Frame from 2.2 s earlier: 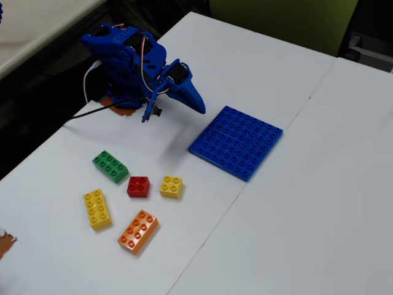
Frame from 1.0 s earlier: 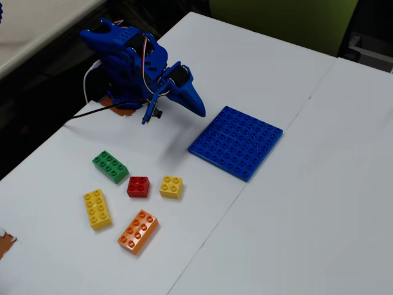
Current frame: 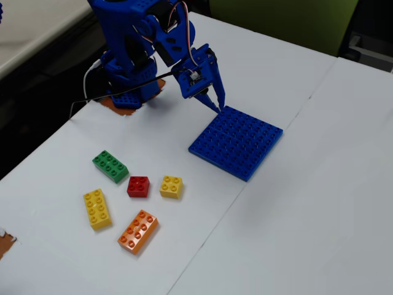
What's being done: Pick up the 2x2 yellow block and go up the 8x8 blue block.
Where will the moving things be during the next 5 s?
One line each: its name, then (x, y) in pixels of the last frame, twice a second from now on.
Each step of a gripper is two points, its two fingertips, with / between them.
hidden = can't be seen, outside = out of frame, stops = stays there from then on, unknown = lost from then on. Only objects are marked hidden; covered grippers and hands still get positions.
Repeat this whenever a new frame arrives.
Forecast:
yellow 2x2 block: (171, 187) (171, 187) (171, 187) (171, 187) (171, 187) (171, 187) (171, 187) (171, 188) (173, 175) (183, 140) (203, 113)
blue gripper: (220, 113)/(222, 111) (203, 133)/(205, 130) (187, 154)/(189, 149) (177, 169)/(180, 160) (170, 178)/(176, 163) (167, 187)/(173, 167) (168, 196)/(174, 176) (168, 199)/(174, 180) (168, 186)/(176, 169) (176, 150)/(186, 134) (196, 123)/(207, 108)

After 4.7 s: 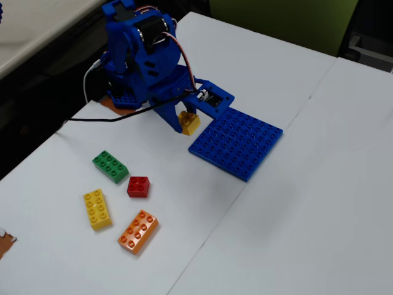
yellow 2x2 block: (189, 122) (213, 107) (227, 103) (235, 106) (238, 107) stops
blue gripper: (181, 133)/(192, 117) (206, 117)/(217, 102) (220, 112)/(231, 97) (228, 115)/(239, 100) (231, 116)/(242, 101) (231, 117)/(242, 102) (231, 117)/(242, 102) (231, 116)/(242, 102) (231, 116)/(242, 101) (230, 118)/(241, 103) (229, 119)/(240, 104)

